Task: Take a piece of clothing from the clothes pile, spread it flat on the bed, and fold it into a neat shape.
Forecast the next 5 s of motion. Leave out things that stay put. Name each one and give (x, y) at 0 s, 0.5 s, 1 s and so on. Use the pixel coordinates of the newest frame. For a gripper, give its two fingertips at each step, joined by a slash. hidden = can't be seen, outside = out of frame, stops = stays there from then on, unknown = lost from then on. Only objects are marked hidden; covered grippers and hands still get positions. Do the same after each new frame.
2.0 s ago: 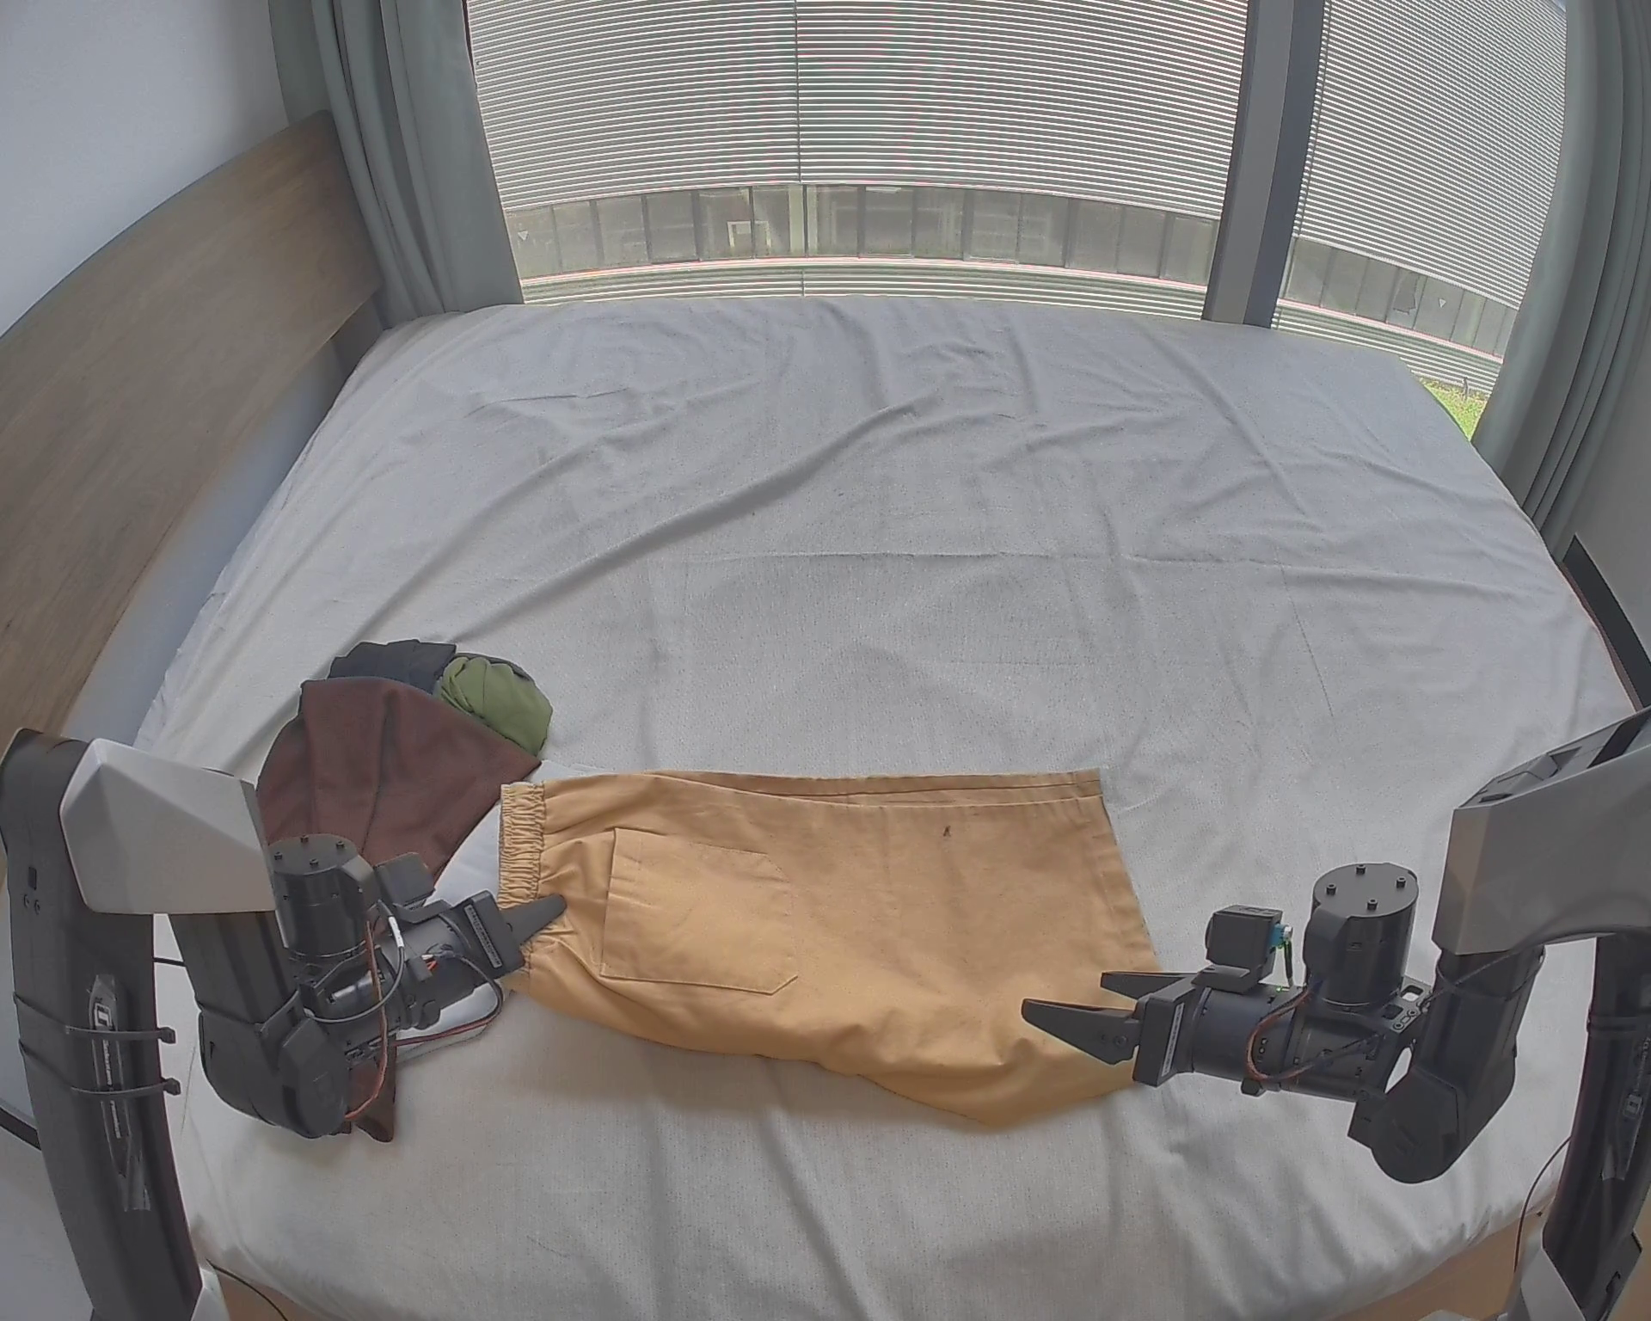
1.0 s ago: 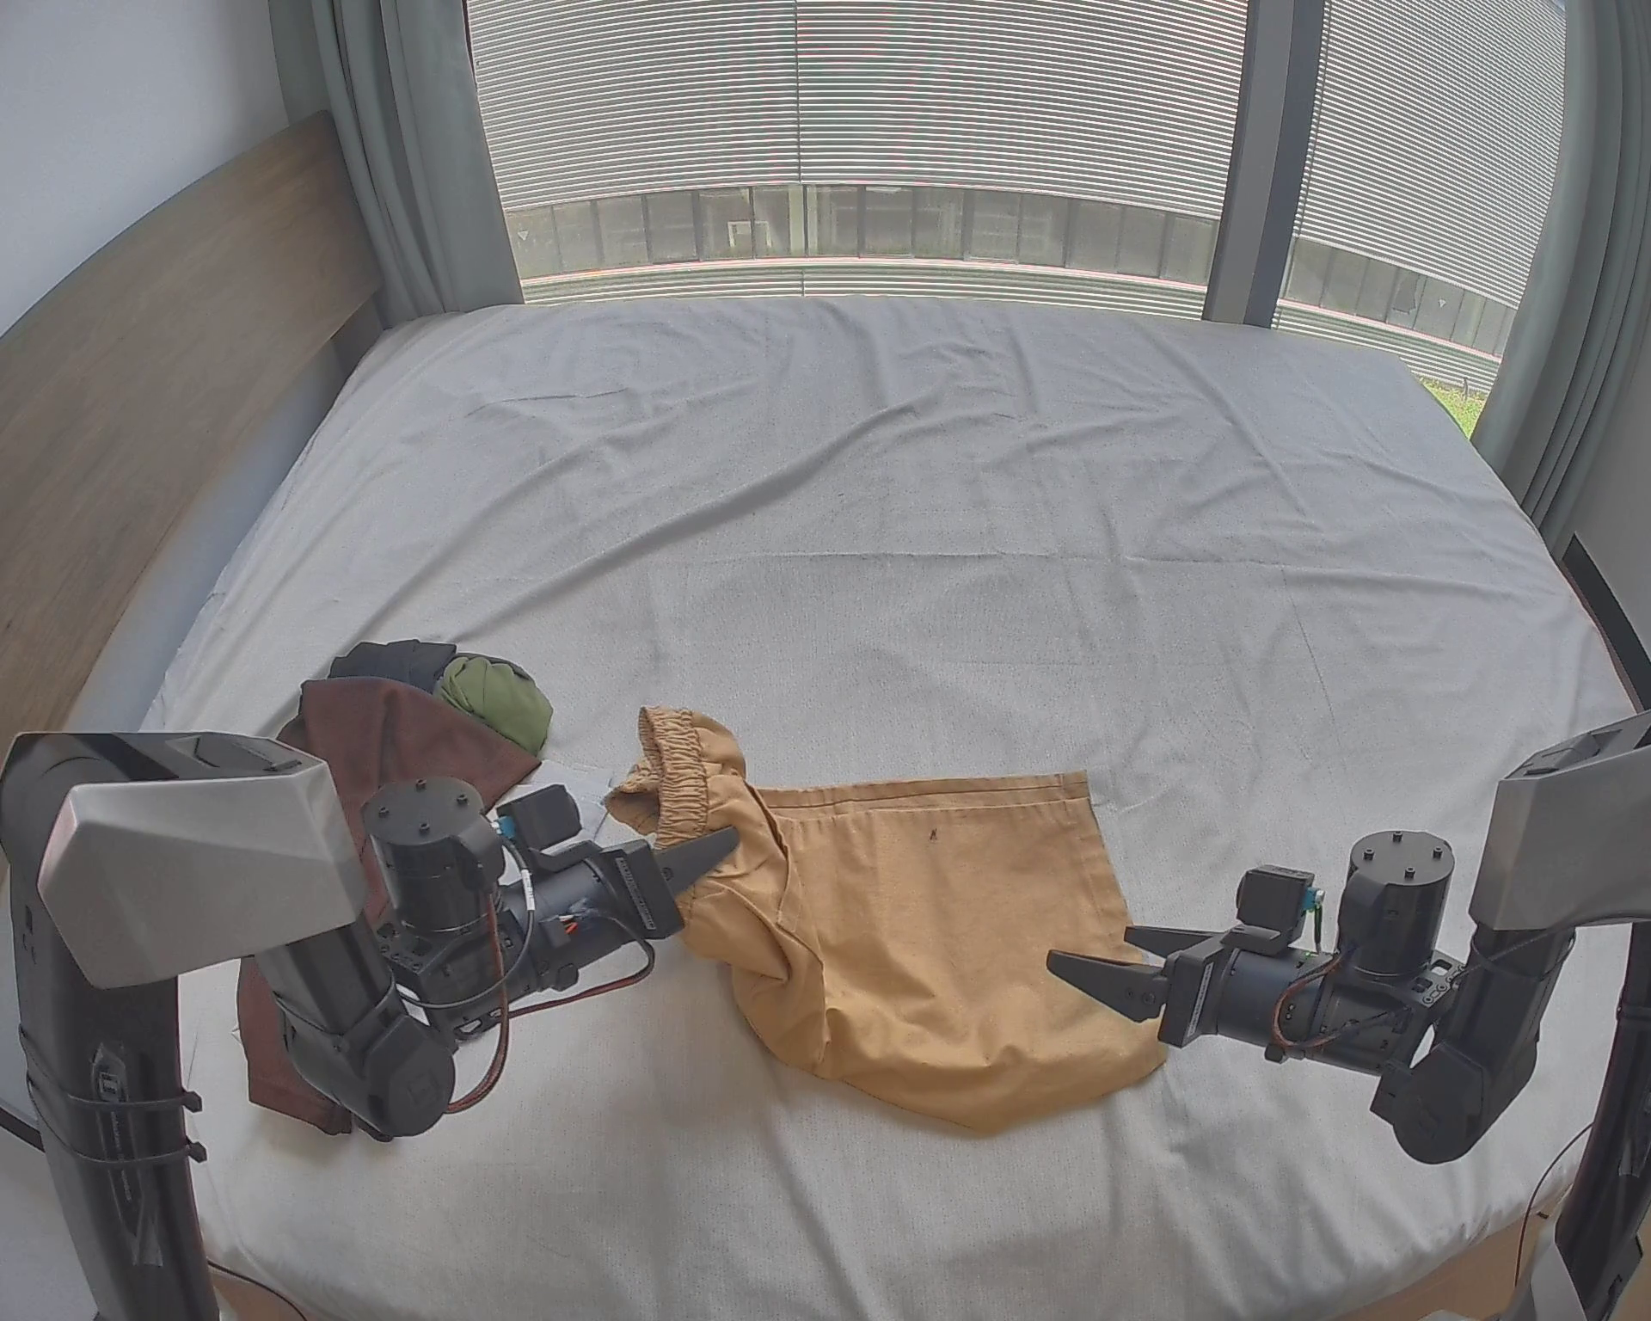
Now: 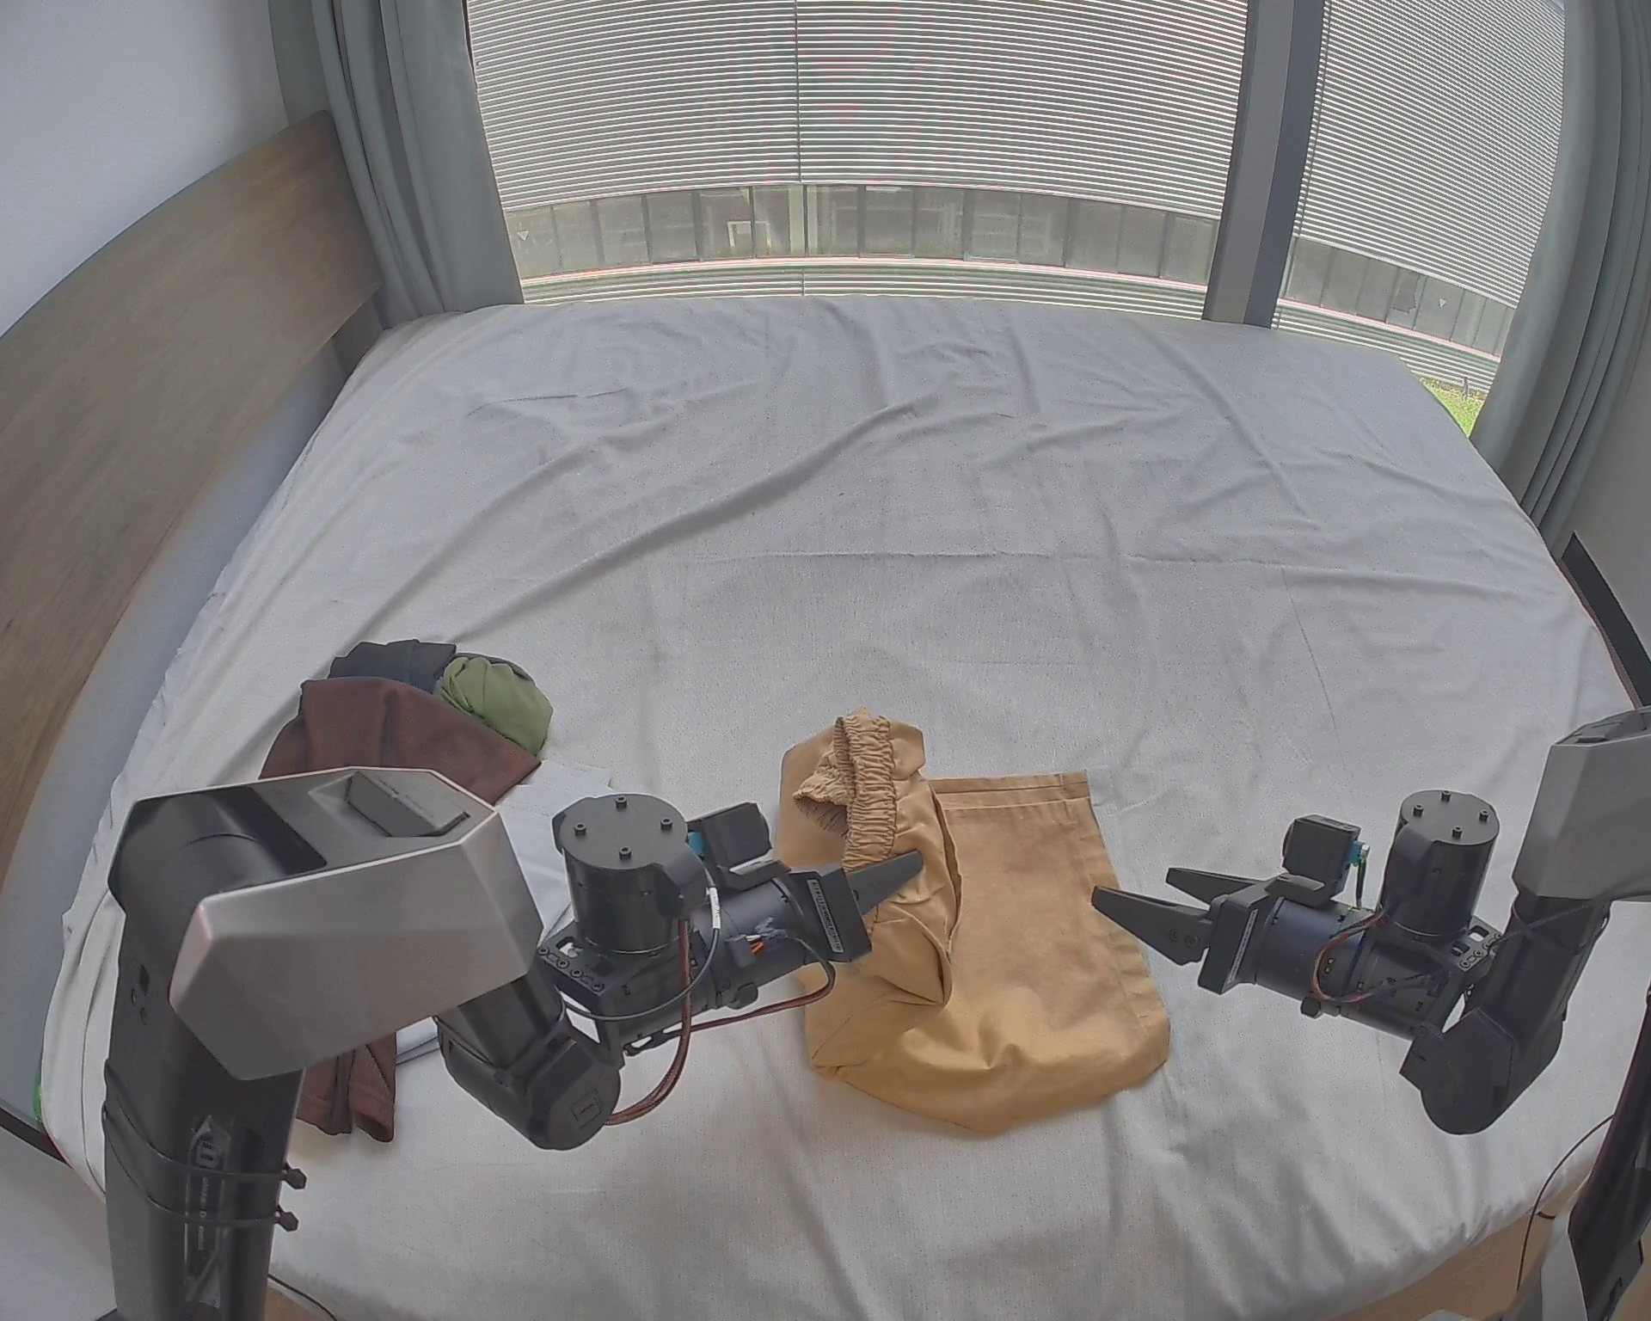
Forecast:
tan shorts: (965, 934) (978, 937) (991, 939) (999, 943) (1001, 946) (1014, 948) stops
robot's left gripper: (902, 857)/(914, 856) (953, 861)/(965, 860) (1014, 862)/(1027, 861) (1054, 873)/(1067, 872) (1043, 884)/(1059, 882) (971, 876)/(1071, 862) (833, 731)/(946, 713) (609, 680)/(702, 670) (459, 705)/(534, 708) (481, 755)/(557, 775) (490, 772)/(566, 792)
robot's right gripper: (1100, 886)/(1173, 867) (1108, 874)/(1181, 857) (1108, 872)/(1181, 855) (1109, 872)/(1181, 855) (1109, 871)/(1181, 854) (1109, 871)/(1182, 854) (1108, 874)/(1181, 856) (1105, 891)/(1178, 874) (1122, 897)/(1194, 886) (1139, 959)/(1211, 959) (1116, 994)/(1191, 994)

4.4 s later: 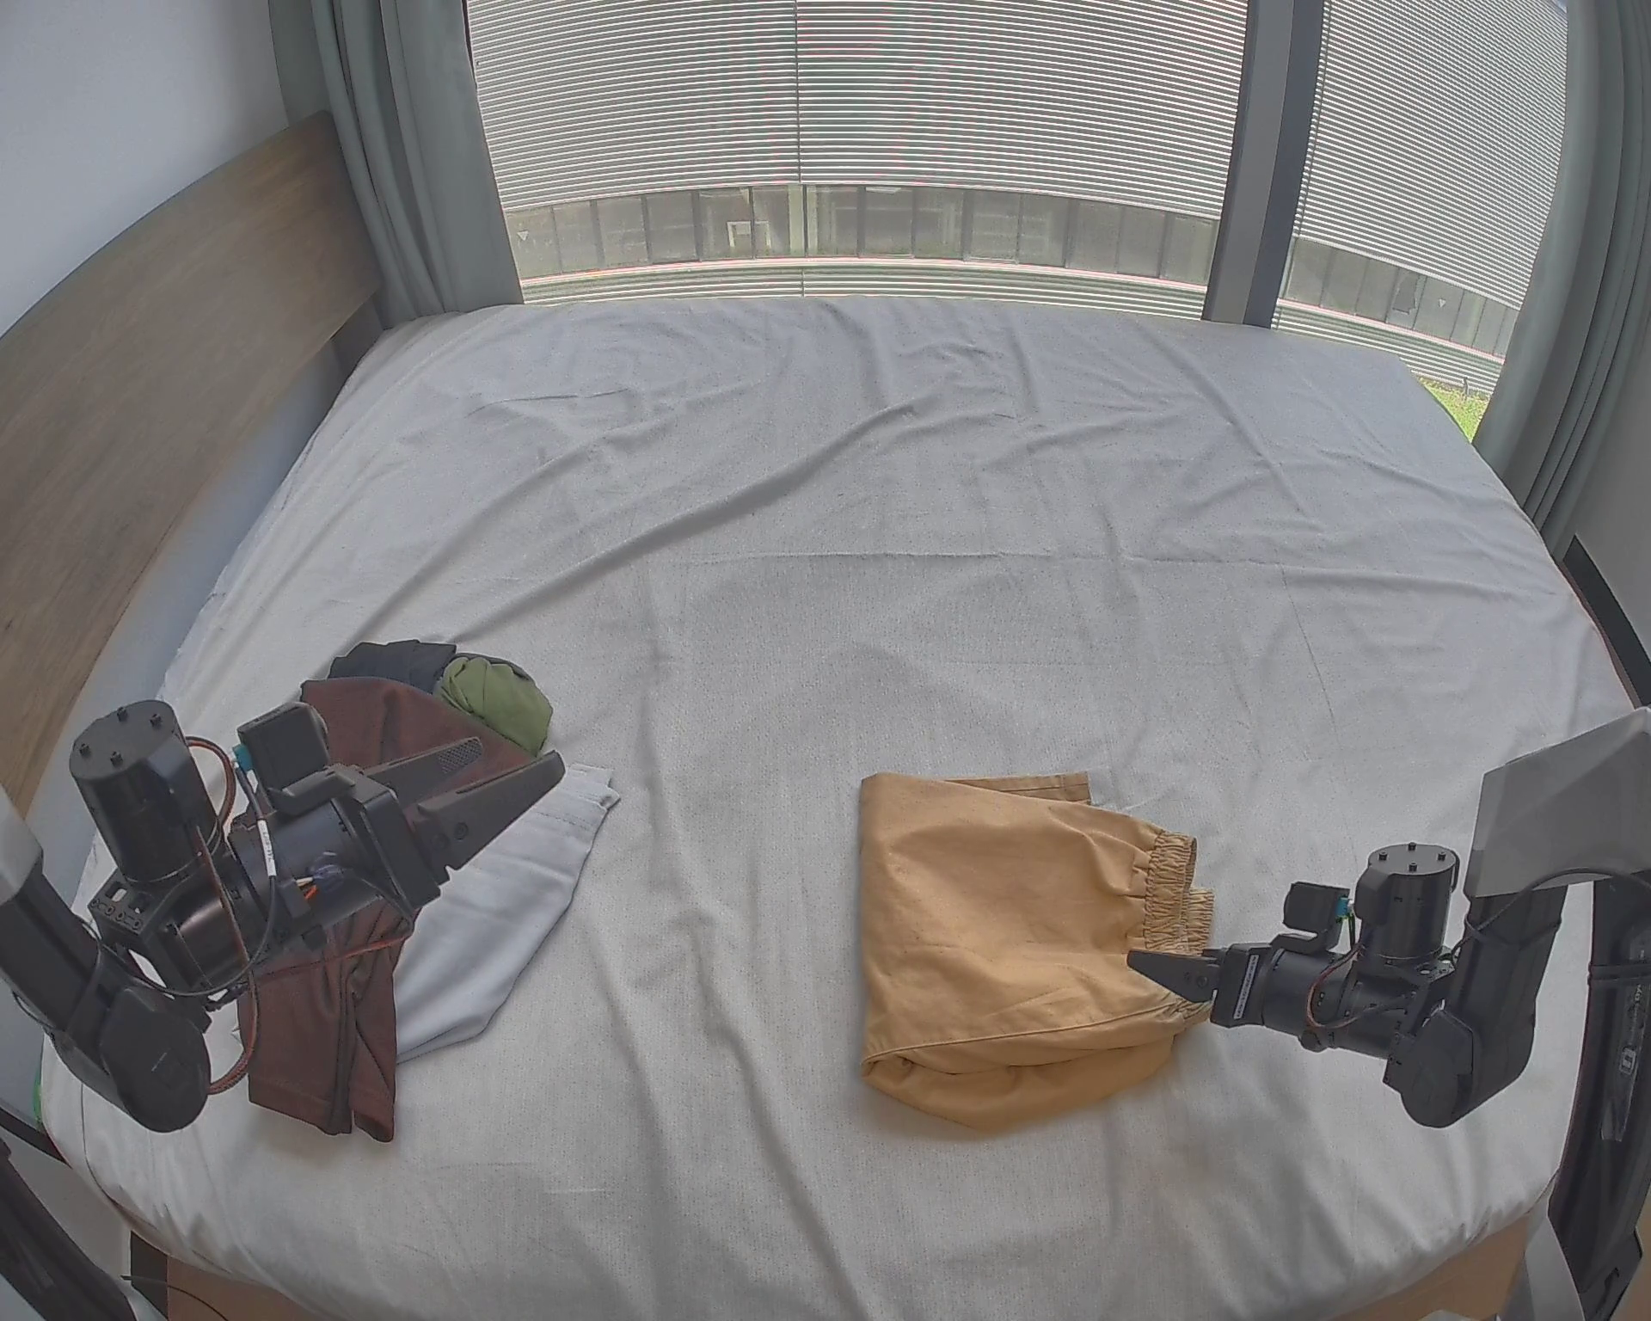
tan shorts: (1019, 947) (1019, 947) (1019, 947) (1014, 944) (1001, 926) (989, 883) (977, 811) (962, 684) (934, 617) (898, 568) (887, 697)
robot's left gripper: (475, 741)/(552, 761) (490, 773)/(566, 792) (485, 765)/(562, 785) (488, 770)/(565, 792) (488, 766)/(564, 787) (485, 755)/(560, 775) stops
robot's right gripper: (1133, 945)/(1205, 943) (1128, 991)/(1202, 992) (1077, 1015)/(1156, 1013) (1044, 1015)/(1119, 1016) (1063, 970)/(1078, 970) (1056, 860)/(1070, 859) (1040, 750)/(1054, 751) (1021, 610)/(1035, 614) (995, 537)/(1009, 543) (951, 496)/(965, 502) (936, 646)/(950, 650)

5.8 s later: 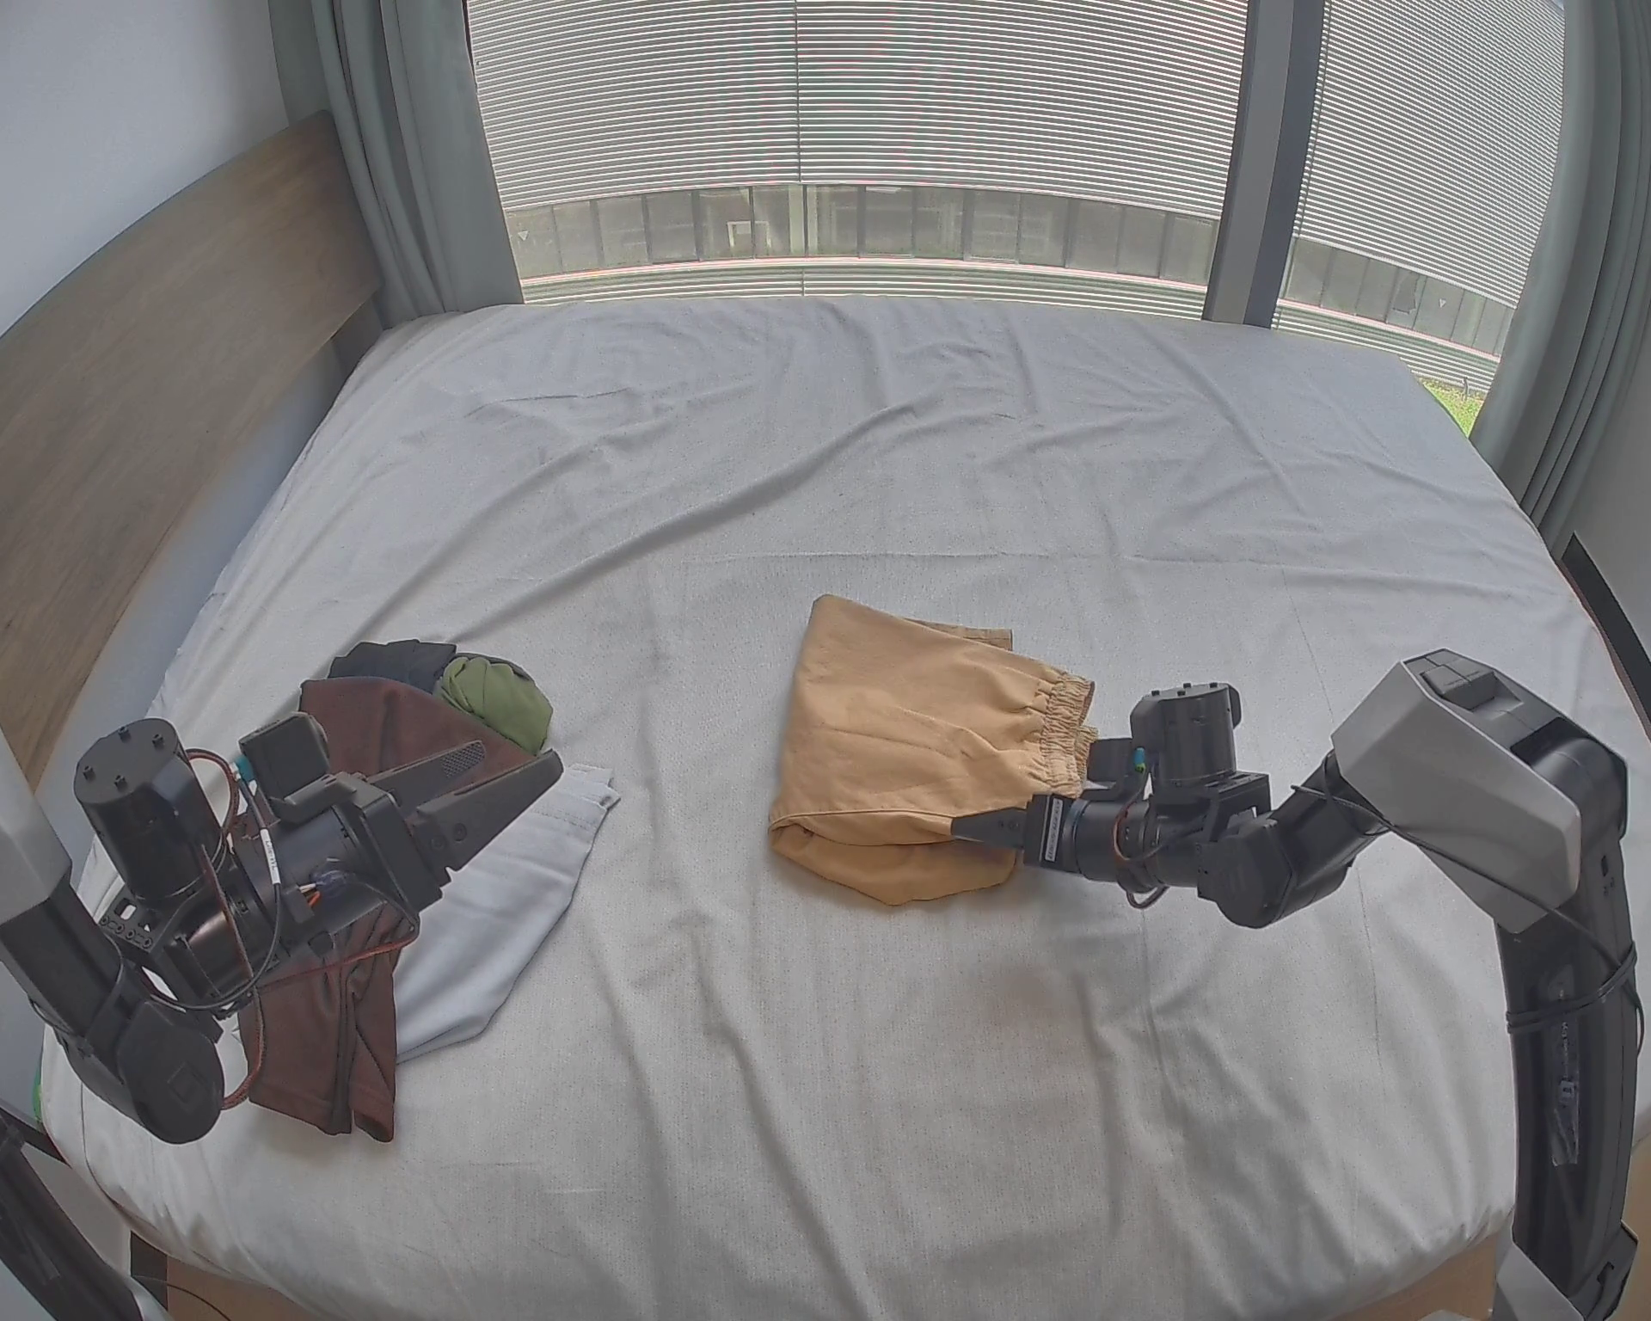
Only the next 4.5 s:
robot's left gripper: (478, 747)/(551, 762) (477, 739)/(548, 752) (476, 736)/(546, 749) (476, 737)/(546, 751) (423, 678)/(453, 688) (242, 784)/(206, 841) (152, 1051)/(167, 1216) (88, 1094)/(208, 1182) (75, 1104)/(194, 1176) (76, 1106)/(195, 1177)
robot's right gripper: (957, 817)/(1029, 832) (921, 803)/(1006, 818) (927, 722)/(1002, 750) (944, 769)/(1020, 794) (1098, 604)/(1173, 633) (1477, 666)/(1506, 654) (1596, 1002)/(1648, 944) (1597, 1057)/outside (1603, 1056)/outside (1582, 1076)/outside

